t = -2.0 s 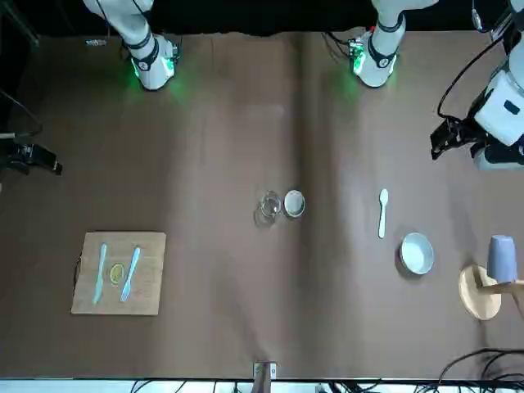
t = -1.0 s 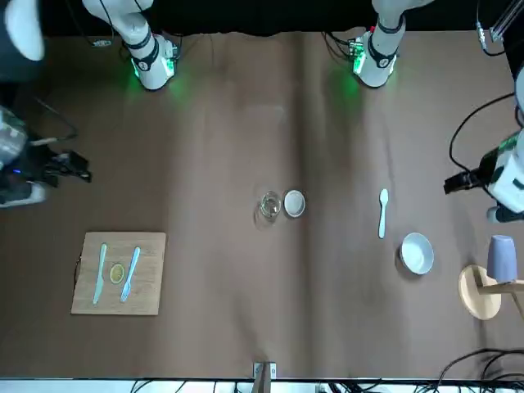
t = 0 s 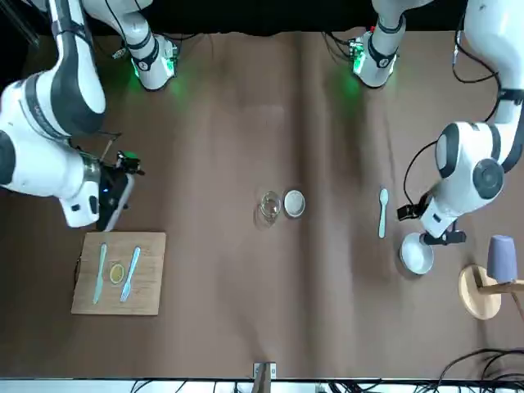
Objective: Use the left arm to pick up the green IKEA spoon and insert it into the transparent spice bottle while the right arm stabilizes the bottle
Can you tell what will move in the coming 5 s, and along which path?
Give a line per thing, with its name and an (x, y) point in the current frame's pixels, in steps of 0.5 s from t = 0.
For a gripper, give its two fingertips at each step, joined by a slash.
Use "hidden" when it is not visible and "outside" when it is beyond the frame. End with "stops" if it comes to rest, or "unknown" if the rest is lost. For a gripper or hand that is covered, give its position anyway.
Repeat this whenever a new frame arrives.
pale green plastic spoon: (382, 213) (382, 213) (382, 213) (382, 213) (382, 213) (382, 214) (380, 216) (378, 217) (372, 216) (365, 215) (357, 216)
left gripper: (139, 170)/(128, 206) (174, 170)/(170, 206) (204, 172)/(203, 208) (226, 175)/(225, 209) (245, 177)/(243, 209) (255, 182)/(252, 212) (259, 189)/(254, 218) (263, 194)/(256, 223) (266, 193)/(260, 222) stops
right gripper: (422, 233)/(446, 233) (399, 233)/(422, 233) (384, 232)/(405, 232) (378, 231)/(398, 232) (377, 230)/(395, 232) (377, 231)/(391, 233) (377, 232)/(387, 233) (375, 232)/(382, 233) (369, 231)/(376, 232) (362, 230)/(369, 231) (353, 231)/(359, 232)

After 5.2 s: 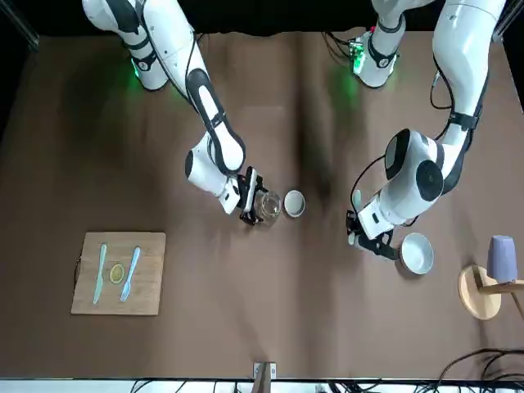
pale green plastic spoon: (354, 217) (338, 211) (320, 214) (318, 225) (305, 228) (287, 230) (275, 231) (270, 230) (265, 228) (264, 221) (269, 208)
right gripper: (349, 231)/(355, 233) (331, 224)/(338, 226) (311, 225)/(317, 228) (312, 231)/(316, 239) (300, 231)/(302, 241) (284, 229)/(285, 240) (272, 228)/(273, 239) (267, 226)/(268, 237) (262, 224)/(262, 236) (261, 216)/(262, 227) (267, 200)/(267, 210)

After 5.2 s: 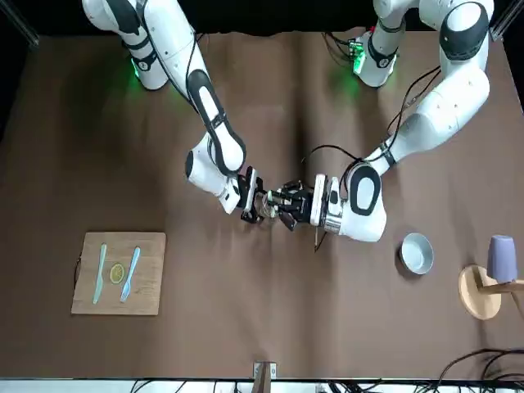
pale green plastic spoon: (271, 203) (270, 192) stops
left gripper: (269, 193)/(264, 219) (269, 193)/(264, 219) (269, 193)/(264, 219) (269, 193)/(264, 219) (269, 193)/(264, 219) (269, 193)/(264, 220) (269, 192)/(264, 220) (260, 197)/(253, 226) (250, 201)/(242, 232) (239, 211)/(229, 242) (229, 214)/(216, 244)
right gripper: (269, 194)/(269, 203) (269, 179)/(267, 188) (271, 178)/(269, 188) (275, 177)/(271, 191) (280, 177)/(275, 202) (289, 177)/(281, 213) (308, 182)/(300, 223) (326, 184)/(327, 225) (345, 187)/(355, 226) (372, 185)/(393, 215) (411, 176)/(439, 197)

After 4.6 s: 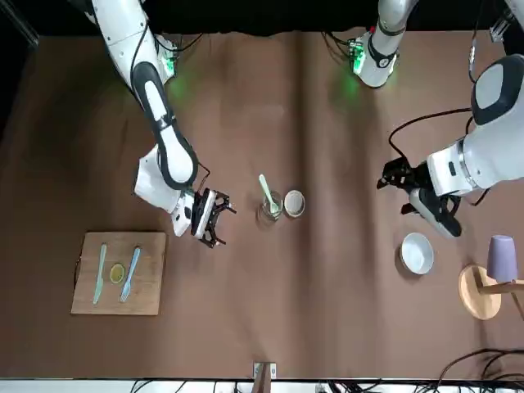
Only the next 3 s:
left gripper: (237, 213)/(226, 244) (227, 214)/(214, 244) (180, 214)/(167, 244) (141, 213)/(129, 241) (103, 208)/(94, 235) (77, 205)/(67, 231) outside
right gripper: (378, 184)/(401, 212) (419, 173)/(448, 193) (445, 174)/(478, 187) (453, 179)/(486, 189) (457, 180)/(489, 189) (481, 163)/(510, 173) (478, 158)/(509, 165)

